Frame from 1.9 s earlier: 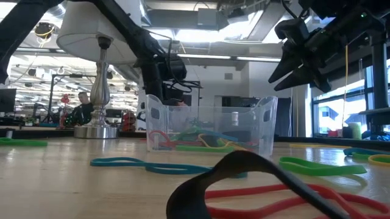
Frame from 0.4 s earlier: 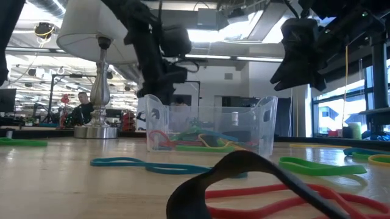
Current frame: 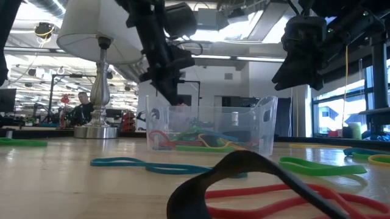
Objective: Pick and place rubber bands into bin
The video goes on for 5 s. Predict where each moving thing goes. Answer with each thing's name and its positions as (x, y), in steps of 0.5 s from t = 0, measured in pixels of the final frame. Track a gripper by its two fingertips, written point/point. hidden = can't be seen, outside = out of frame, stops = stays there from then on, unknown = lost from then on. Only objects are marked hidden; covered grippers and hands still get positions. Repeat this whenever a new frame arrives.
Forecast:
thin green rubber band: hidden hidden hidden hidden hidden (161, 80) (180, 92) (192, 112) (190, 132) stops
robot's left gripper: (174, 104)/(174, 104) (166, 108)/(167, 108) (156, 114)/(160, 114) (146, 143)/(152, 146) (150, 126)/(150, 126) (164, 63)/(164, 63) (189, 23)/(189, 23) (190, 90)/(190, 89) (177, 78)/(182, 72) (134, 65)/(134, 65) (104, 76)/(104, 76)
robot's right gripper: (272, 82)/(275, 88) (272, 82)/(275, 88) (271, 81)/(274, 88) (270, 79)/(273, 87) (270, 79)/(273, 87) (271, 81)/(274, 88) (273, 83)/(276, 89) (274, 84)/(277, 90) (277, 87)/(280, 94) (267, 79)/(271, 86) (246, 80)/(257, 87)

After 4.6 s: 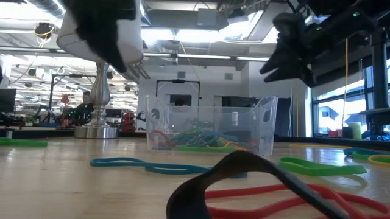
yellow rubber band: (319, 146) (319, 146) (319, 146) (319, 146) (319, 146) (302, 133) (283, 103) (261, 79) (240, 73) (220, 95) (206, 119)
robot's left gripper: (124, 72)/(124, 72) (102, 73)/(102, 73) (100, 65)/(100, 65) (98, 66)/(98, 66) (98, 66)/(98, 66) (95, 65)/(95, 65) (94, 65)/(94, 65) (97, 66)/(97, 66) (101, 67)/(101, 67) (103, 65)/(103, 65) (107, 71)/(107, 71)
robot's right gripper: (260, 73)/(264, 80) (254, 93)/(267, 96) (299, 141)/(309, 137) (293, 152)/(302, 151) (296, 151)/(296, 151) (282, 117)/(282, 117) (281, 80)/(281, 80) (267, 58)/(267, 58) (235, 14)/(235, 14) (209, 40)/(209, 40) (189, 87)/(189, 87)

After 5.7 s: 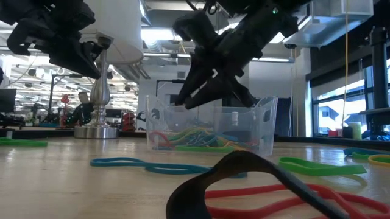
thin green rubber band: (190, 134) (190, 134) (190, 134) (190, 134) (196, 134) (204, 134) stops
yellow rubber band: (199, 135) (199, 135) (199, 135) (199, 135) (205, 135) (214, 135) stops
long blue rubber band: (167, 167) (167, 167) (167, 167) (167, 167) (167, 167) (153, 165) (133, 162) hidden (229, 90) (241, 125) (232, 132)
clear plastic bin: (211, 128) (211, 128) (211, 128) (211, 128) (218, 128) (229, 128) stops
robot's left gripper: (99, 78)/(99, 78) (103, 65)/(103, 65) (109, 67)/(109, 67) (125, 63)/(125, 63) (133, 143)/(127, 144) (126, 170)/(125, 171) (129, 66)/(129, 66) (195, 5)/(195, 5) (243, 64)/(243, 64) (248, 94)/(250, 93) (227, 62)/(228, 60)
robot's right gripper: (179, 100)/(186, 107) (202, 52)/(205, 58) (281, 66)/(282, 68) (320, 88)/(320, 89) (324, 90)/(324, 92) stops

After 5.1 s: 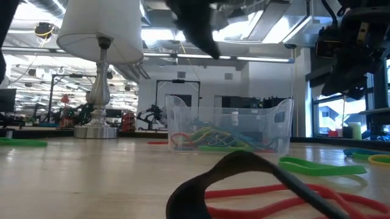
yellow rubber band: (381, 160) (381, 160) (381, 160) (381, 160) (381, 160) (381, 160) (381, 160) (342, 125) (272, 93) (235, 107) (235, 126)
robot's left gripper: (218, 57)/(218, 57) (149, 64)/(149, 64) (107, 75)/(107, 75) (103, 75)/(103, 75) (99, 74)/(99, 74) stops
robot's right gripper: (324, 92)/(323, 94) (319, 89)/(319, 89) (290, 89)/(290, 89) (337, 105)/(344, 106) (364, 138)/(377, 136) outside outside (384, 113)/(384, 113) (255, 42)/(255, 43) (238, 89)/(238, 89) (244, 111)/(245, 111)

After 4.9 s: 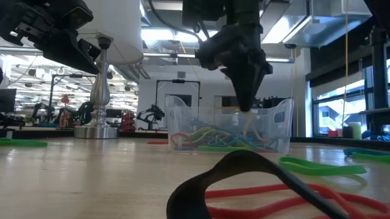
yellow rubber band: (236, 125) (229, 131) (224, 134) stops
wide green rubber band: (22, 142) (22, 142) (22, 142) (22, 142) (22, 142) (36, 135) (101, 96) (192, 68) (221, 110) (229, 131) (230, 133)
robot's left gripper: (98, 72)/(97, 72) (97, 73)/(97, 73) (98, 74)/(98, 73) (96, 85)/(90, 78) (59, 128)/(48, 126) (34, 151)/(24, 154) (116, 82)/(116, 82) (224, 55)/(224, 55) (222, 96)/(224, 95) (194, 92)/(193, 91) (167, 68)/(167, 68)
robot's right gripper: (245, 111)/(246, 111) (247, 106)/(252, 106) (267, 73)/(271, 75) (300, 83)/(304, 89) (313, 93)/(314, 98) (314, 94)/(314, 98) (314, 94)/(314, 98) (313, 93)/(313, 97) (313, 93)/(313, 97) (311, 91)/(312, 96) (320, 90)/(320, 91)

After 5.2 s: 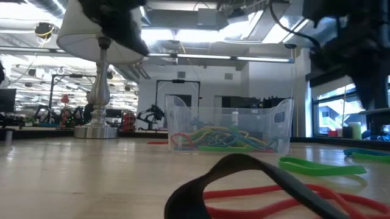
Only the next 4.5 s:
blue rubber band: (366, 153) (366, 153) (366, 153) (334, 111) (275, 79) (235, 91) (230, 120) (230, 130) stops
robot's left gripper: (148, 55)/(148, 55) (115, 56)/(115, 56) (113, 58)/(113, 58) (113, 58)/(113, 58) (114, 57)/(114, 57) (114, 57)/(114, 57) (115, 57)/(114, 56) (131, 52)/(131, 46) (155, 64)/(158, 62) (156, 123)/(162, 123)
robot's right gripper: (364, 108)/(365, 108) outside outside (359, 113)/(359, 113) (281, 65)/(281, 65) (240, 90)/(240, 90) (239, 101)/(243, 104) (241, 76)/(247, 82) (289, 69)/(292, 76) (299, 74)/(302, 85)

